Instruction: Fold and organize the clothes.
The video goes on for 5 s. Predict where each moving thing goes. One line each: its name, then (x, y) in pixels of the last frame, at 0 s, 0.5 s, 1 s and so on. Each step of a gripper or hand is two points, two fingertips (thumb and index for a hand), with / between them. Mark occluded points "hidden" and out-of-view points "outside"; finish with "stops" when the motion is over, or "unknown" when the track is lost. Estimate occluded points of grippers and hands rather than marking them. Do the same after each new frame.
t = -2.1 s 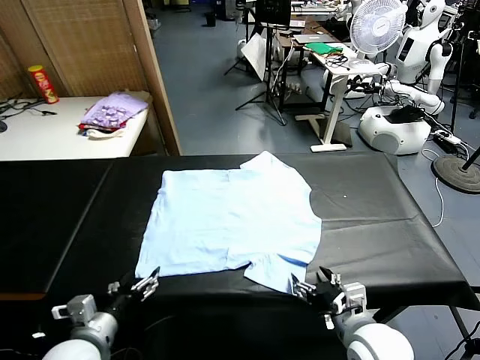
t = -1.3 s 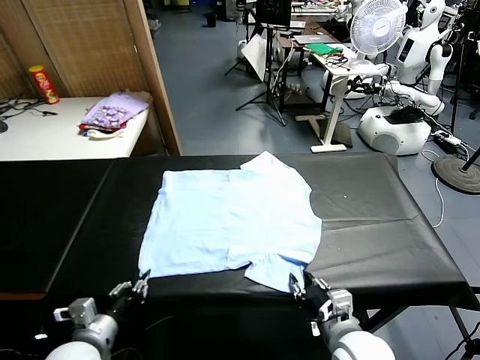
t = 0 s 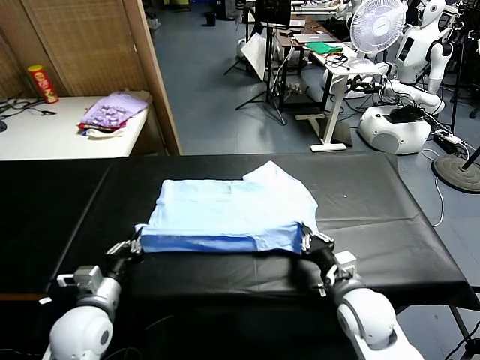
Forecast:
light blue T-shirt: (235, 212) (235, 212) (235, 212) (234, 214) (233, 220) (232, 234) stops
robot's left gripper: (142, 232)/(144, 232) (138, 233)/(149, 233) (129, 245)/(157, 242) (142, 250)/(152, 248) (134, 258)/(137, 258) (126, 278)/(136, 278) (109, 250)/(140, 248) (138, 207)/(164, 203) (149, 203)/(173, 200) (155, 202)/(161, 201) (153, 194)/(156, 194)
robot's right gripper: (293, 218)/(291, 219) (303, 214)/(281, 225) (313, 238)/(293, 244) (308, 246)/(306, 246) (319, 261)/(316, 261) (323, 272)/(305, 276) (333, 218)/(305, 223) (308, 181)/(284, 186) (289, 181)/(269, 185) (273, 185)/(269, 186) (276, 175)/(274, 176)

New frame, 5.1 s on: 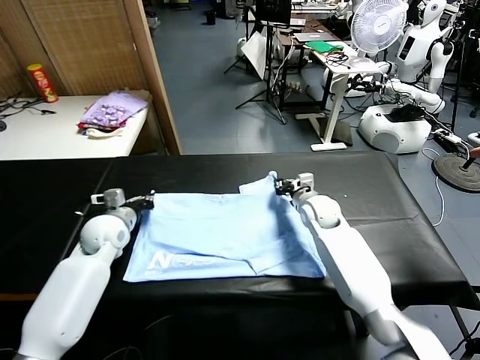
light blue T-shirt: (229, 234) (226, 238) (225, 248) (227, 250) (227, 250) (224, 246) (223, 244) (223, 243) (222, 243) (202, 243) (179, 242)
human hand: (477, 157)/(470, 154) outside outside outside outside outside (478, 181)/(475, 178) outside outside outside outside
robot's left gripper: (152, 192)/(154, 192) (143, 202)/(145, 202) (140, 228)/(142, 228) (130, 235)/(148, 235) (137, 228)/(163, 225) (146, 231)/(157, 229) (141, 222)/(144, 222) (122, 227)/(150, 223) (130, 247)/(150, 244) (128, 247)/(131, 247) (92, 233)/(95, 233)
robot's right gripper: (279, 174)/(277, 175) (295, 197)/(293, 197) (292, 226)/(290, 227) (309, 211)/(284, 219) (313, 211)/(288, 216) (299, 215)/(297, 215) (300, 210)/(294, 210) (314, 211)/(288, 216) (310, 210)/(284, 215) stops

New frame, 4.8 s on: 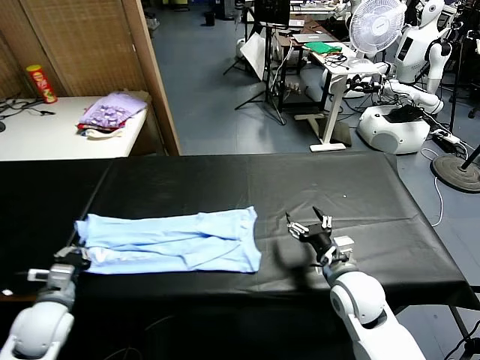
light blue T-shirt: (171, 243) (192, 241) (205, 240) (208, 240) (208, 241) (193, 238) (168, 235) (143, 229) (135, 220) (189, 235) (189, 235)
robot's left gripper: (85, 239)/(89, 239) (157, 229)/(160, 228) (225, 218)/(228, 218) (227, 223)/(238, 222) (176, 228)/(200, 223) (160, 239)/(180, 229) (167, 235)/(169, 234) (101, 211)/(104, 212) (135, 196)/(138, 197) (222, 216)/(237, 220) (196, 209)/(225, 217)
robot's right gripper: (310, 209)/(283, 214) (320, 212)/(292, 217) (322, 215)/(294, 219) (314, 213)/(286, 218) (300, 215)/(273, 222) (304, 215)/(277, 221) (308, 215)/(281, 221) (311, 215)/(283, 220) (311, 219)/(284, 224) (293, 221)/(267, 228) (249, 232)/(228, 235)

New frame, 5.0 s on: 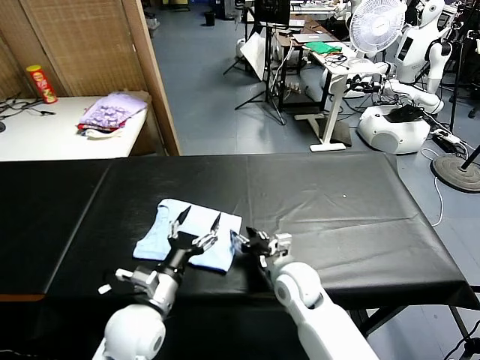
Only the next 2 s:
light blue T-shirt: (189, 236) (200, 231) (203, 229) stops
robot's left gripper: (194, 209)/(224, 217) (171, 218)/(201, 224) (148, 236)/(178, 239) (123, 274)/(155, 274) (117, 303)/(151, 301)
robot's right gripper: (247, 231)/(227, 235) (237, 216)/(235, 217) (280, 207)/(256, 217) (320, 251)/(289, 259) (332, 292)/(298, 297)

